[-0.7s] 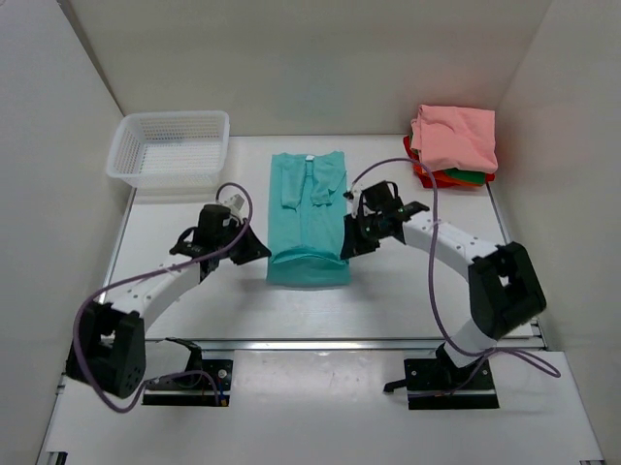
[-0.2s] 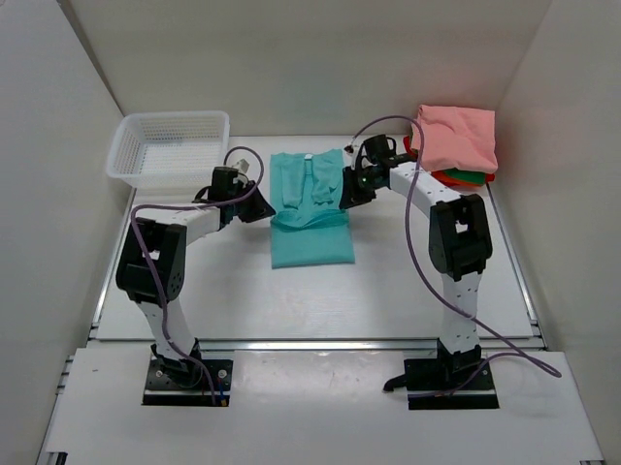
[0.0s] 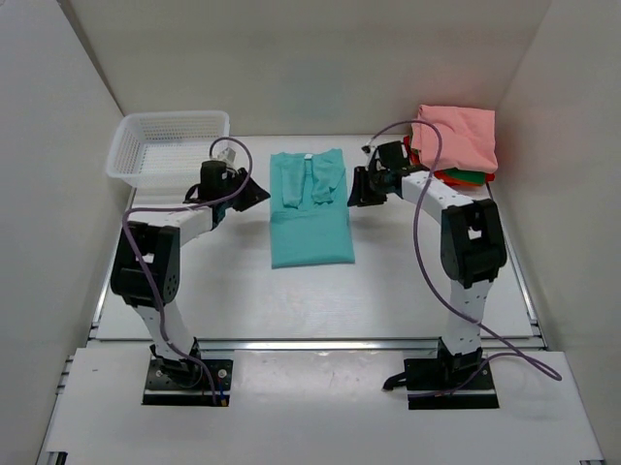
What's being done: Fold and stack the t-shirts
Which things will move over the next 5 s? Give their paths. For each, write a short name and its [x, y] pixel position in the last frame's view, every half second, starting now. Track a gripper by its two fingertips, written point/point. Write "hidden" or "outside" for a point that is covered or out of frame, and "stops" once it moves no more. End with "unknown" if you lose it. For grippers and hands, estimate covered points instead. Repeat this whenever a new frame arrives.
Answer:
teal t-shirt: [310, 209] [310, 214] [310, 218] [309, 232] [309, 232] [309, 230] [310, 219] [311, 214] [308, 211] [315, 208] [360, 183]
robot's left gripper: [265, 199]/[269, 196] [269, 271]/[278, 269] [281, 256]/[281, 256] [271, 295]/[271, 295] [268, 280]/[268, 280] [266, 239]/[266, 239] [276, 188]/[278, 187] [273, 195]/[279, 190] [288, 217]/[291, 215] [285, 221]/[288, 219] [262, 222]/[265, 219]
robot's right gripper: [348, 204]/[357, 204] [345, 263]/[361, 265] [346, 257]/[349, 258] [348, 302]/[350, 302] [347, 284]/[349, 284] [345, 249]/[347, 249] [348, 202]/[352, 203] [357, 199]/[374, 206] [328, 202]/[345, 211] [322, 207]/[324, 208] [372, 174]/[374, 174]

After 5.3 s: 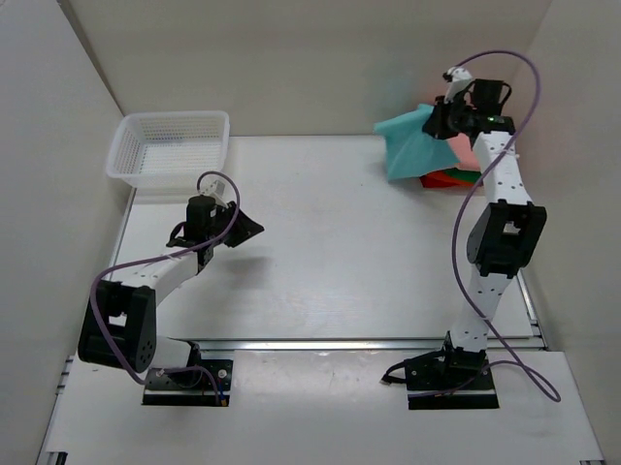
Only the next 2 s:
teal t-shirt: [417, 143] [442, 140] [450, 134] [456, 132] [459, 133]
robot's left gripper: [259, 230]/[263, 228] [257, 239]/[261, 237] [261, 245]/[265, 243] [256, 251]/[273, 243] [257, 257]/[279, 253]
robot's right gripper: [423, 129]/[426, 129] [470, 132]/[473, 132] [484, 128]/[488, 127] [488, 109]/[514, 105] [428, 146]/[471, 140]

